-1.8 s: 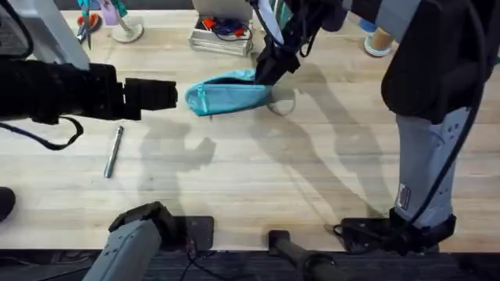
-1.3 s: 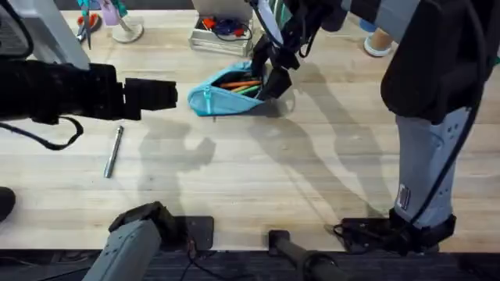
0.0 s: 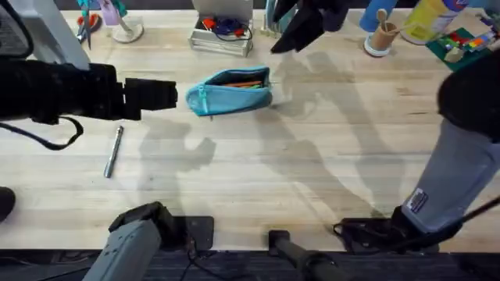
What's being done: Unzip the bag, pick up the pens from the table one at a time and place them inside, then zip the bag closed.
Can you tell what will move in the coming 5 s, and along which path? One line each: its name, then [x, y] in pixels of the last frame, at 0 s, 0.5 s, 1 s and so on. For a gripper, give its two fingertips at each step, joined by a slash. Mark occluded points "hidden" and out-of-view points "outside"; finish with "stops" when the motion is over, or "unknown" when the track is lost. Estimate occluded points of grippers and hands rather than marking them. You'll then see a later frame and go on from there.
robot's left gripper: [128, 90]/[171, 93] [128, 90]/[171, 93] [128, 90]/[171, 93] [126, 93]/[169, 94] [83, 116]/[135, 108] [89, 126]/[138, 119] [88, 127]/[134, 135] [77, 132]/[121, 138] [87, 138]/[125, 142] stops
robot's right gripper: [271, 48]/[272, 21] [294, 25]/outside [310, 55]/[321, 24] [312, 78]/[324, 49] stops

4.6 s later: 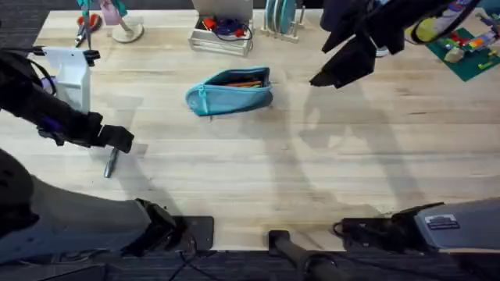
silver-gray pen: [114, 151] [114, 151] [114, 151] [113, 152] [107, 148] [96, 131] [103, 119] [115, 96] [137, 54] [172, 44] [191, 39]
robot's left gripper: [92, 144]/[126, 147] [91, 139]/[125, 142] [96, 140]/[129, 141] [106, 142]/[124, 143] [115, 142]/[115, 142] [95, 117]/[95, 117] [102, 111]/[102, 111] [105, 84]/[105, 84] [127, 31]/[127, 31] [177, 35]/[177, 35] [197, 34]/[197, 34]

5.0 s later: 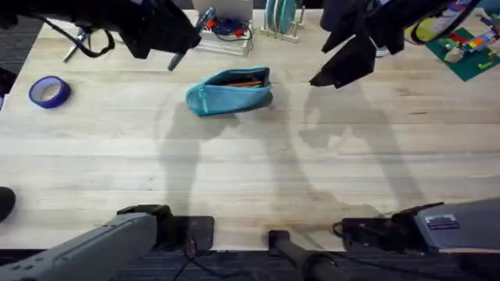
silver-gray pen: [191, 39] [207, 38] [222, 49] [232, 60] [235, 70] [236, 73] [243, 84] stops
robot's left gripper: [197, 34]/[197, 34] [213, 33]/[213, 33] [235, 45]/[235, 46] [239, 58]/[239, 58] [240, 66]/[240, 67] [240, 68]/[240, 68] [234, 57]/[248, 80] [232, 54]/[247, 76] [214, 32]/[236, 48] [208, 36]/[231, 51] [186, 37]/[214, 47]

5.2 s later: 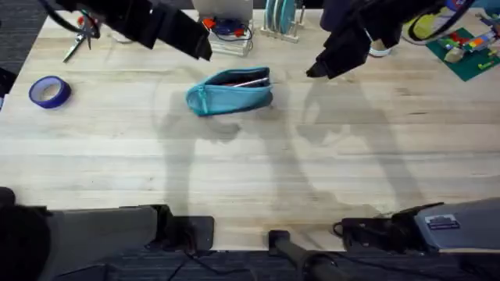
robot's left gripper: [178, 36]/[210, 49] [166, 76]/[197, 87] [140, 75]/[170, 82] [139, 72]/[168, 86] [147, 71]/[163, 100] [152, 76]/[159, 106] stops
robot's right gripper: [309, 70]/[324, 44] [308, 68]/[325, 45] [308, 68]/[325, 45] [308, 68]/[325, 45] [306, 66]/[327, 46] [291, 51]/[318, 41] [260, 66]/[297, 50] [235, 74]/[273, 52] [220, 74]/[264, 64] [208, 85]/[252, 78] [195, 89]/[238, 84]

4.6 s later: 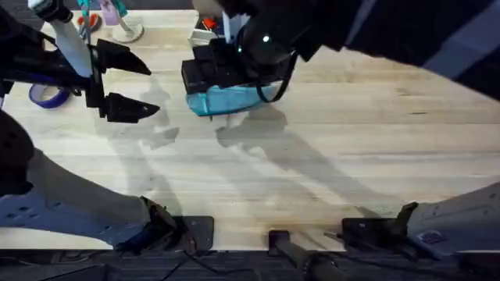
robot's right gripper: [206, 86]/[251, 79] [194, 92]/[237, 87] [191, 101]/[231, 96] [187, 103]/[225, 98] [182, 102]/[220, 93] [189, 106]/[225, 97] [189, 101]/[223, 92] [187, 93]/[212, 87] [197, 93]/[204, 90] [201, 91]/[201, 91] [206, 91]/[206, 90]

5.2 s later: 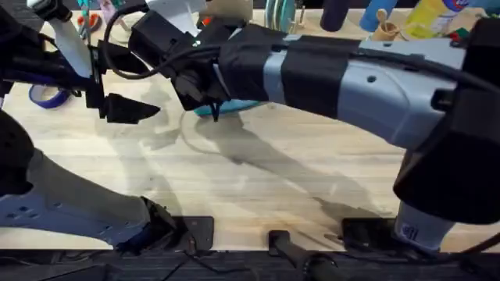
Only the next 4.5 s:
robot's left gripper: [152, 75]/[159, 105] [152, 72]/[160, 102] [162, 72]/[169, 98] [180, 77]/[185, 99] [190, 75]/[194, 97] [195, 86]/[195, 86] stops
robot's right gripper: [205, 89]/[205, 89] [205, 89]/[205, 89] [205, 89]/[205, 89] [204, 89]/[204, 89] [204, 89]/[204, 89] [204, 88]/[204, 88] [206, 86]/[206, 86] [215, 83]/[215, 83] [221, 85]/[221, 85] [226, 87]/[226, 87]

